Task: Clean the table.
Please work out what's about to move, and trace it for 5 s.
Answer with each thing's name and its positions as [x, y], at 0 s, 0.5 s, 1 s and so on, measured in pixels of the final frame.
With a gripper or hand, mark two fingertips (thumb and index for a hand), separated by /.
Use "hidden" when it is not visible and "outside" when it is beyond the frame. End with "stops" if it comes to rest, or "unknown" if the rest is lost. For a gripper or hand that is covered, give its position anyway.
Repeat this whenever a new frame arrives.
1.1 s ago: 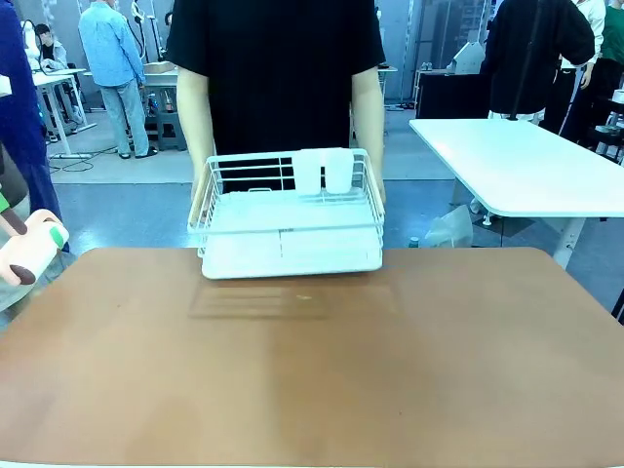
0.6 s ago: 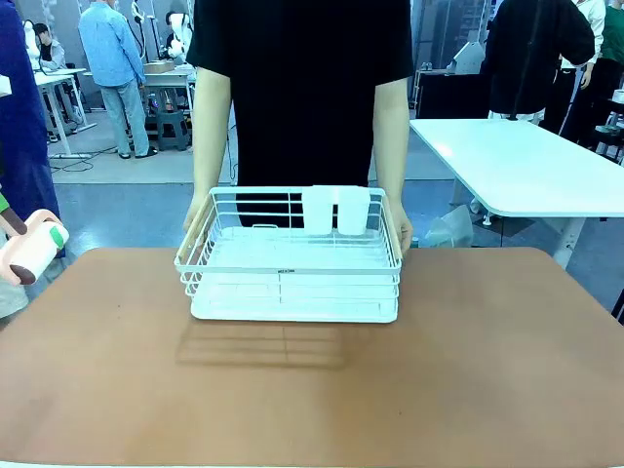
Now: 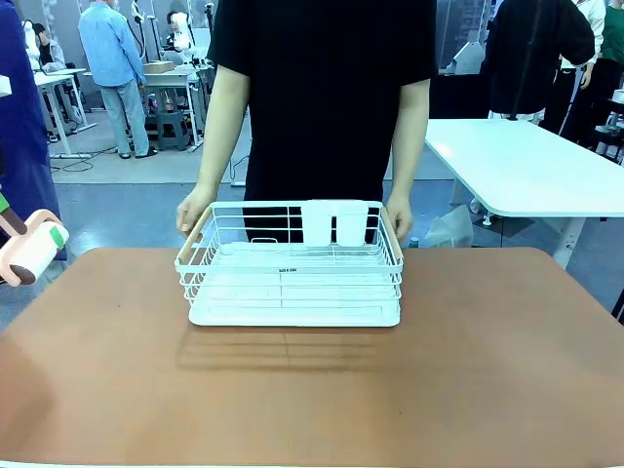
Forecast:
pink lint roller: [28, 243] [28, 243] [28, 243] [28, 243] [45, 249] [71, 258] [84, 256] [92, 269] [100, 282] [102, 289] [102, 294]
hand on the left: [188, 230]/[182, 237] [237, 221]/[237, 228] [242, 226]/[240, 236] [223, 225]/[220, 234] [216, 224]/[214, 233] [229, 224]/[228, 234] [251, 225]/[249, 238] [246, 226]/[244, 238] [242, 226]/[240, 239] stops
hand on the right: [393, 230]/[398, 241] [376, 230]/[379, 241] [367, 224]/[370, 235] [340, 217]/[343, 230] [335, 214]/[338, 226] [343, 213]/[345, 226] [349, 214]/[352, 227] [347, 214]/[349, 228] stops
robot's left gripper: outside outside outside outside [20, 208]/[6, 211] [62, 236]/[51, 243] [75, 232]/[68, 240] [88, 255]/[82, 264] [94, 263]/[89, 271] [96, 260]/[82, 284] [95, 260]/[79, 287]

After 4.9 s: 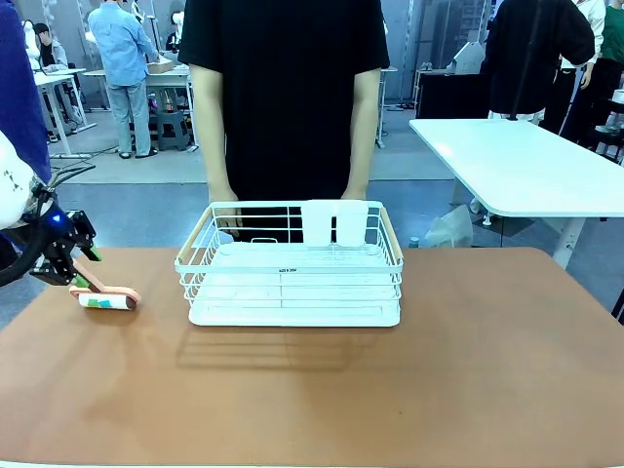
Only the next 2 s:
pink lint roller: [102, 292] [101, 298] [98, 310] stops
robot's left gripper: [95, 261]/[82, 284] [85, 245]/[58, 282] [70, 228]/[41, 265] stops

